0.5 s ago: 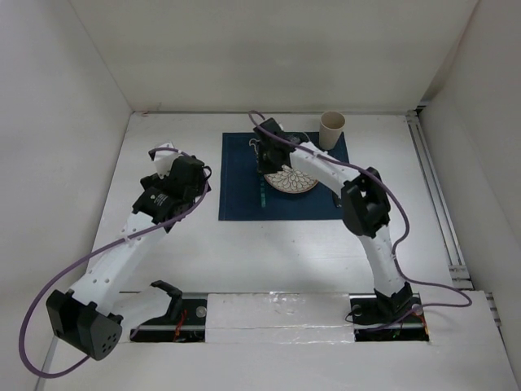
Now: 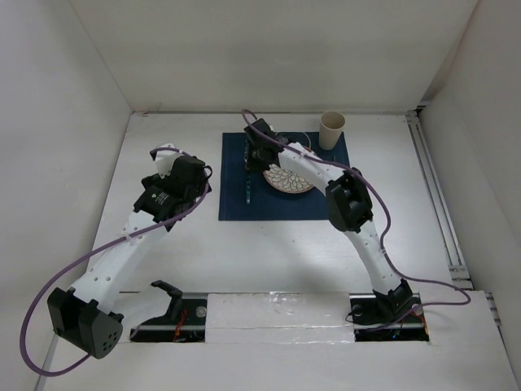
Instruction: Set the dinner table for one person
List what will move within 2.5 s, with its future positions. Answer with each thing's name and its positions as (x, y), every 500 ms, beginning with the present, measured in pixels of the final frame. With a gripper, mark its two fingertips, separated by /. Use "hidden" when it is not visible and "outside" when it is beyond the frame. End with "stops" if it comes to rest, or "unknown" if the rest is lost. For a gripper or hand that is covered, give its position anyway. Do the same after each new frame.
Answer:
robot's left gripper: (167, 196)/(197, 183) (167, 196)/(198, 183) (168, 195)/(198, 182) (168, 195)/(198, 181) (161, 195)/(192, 179) (123, 186)/(153, 161)
robot's right gripper: (248, 171)/(249, 171) (244, 170)/(245, 170) (245, 173)/(246, 173) (240, 175)/(247, 175) (259, 149)/(287, 149) (397, 168)/(430, 181)

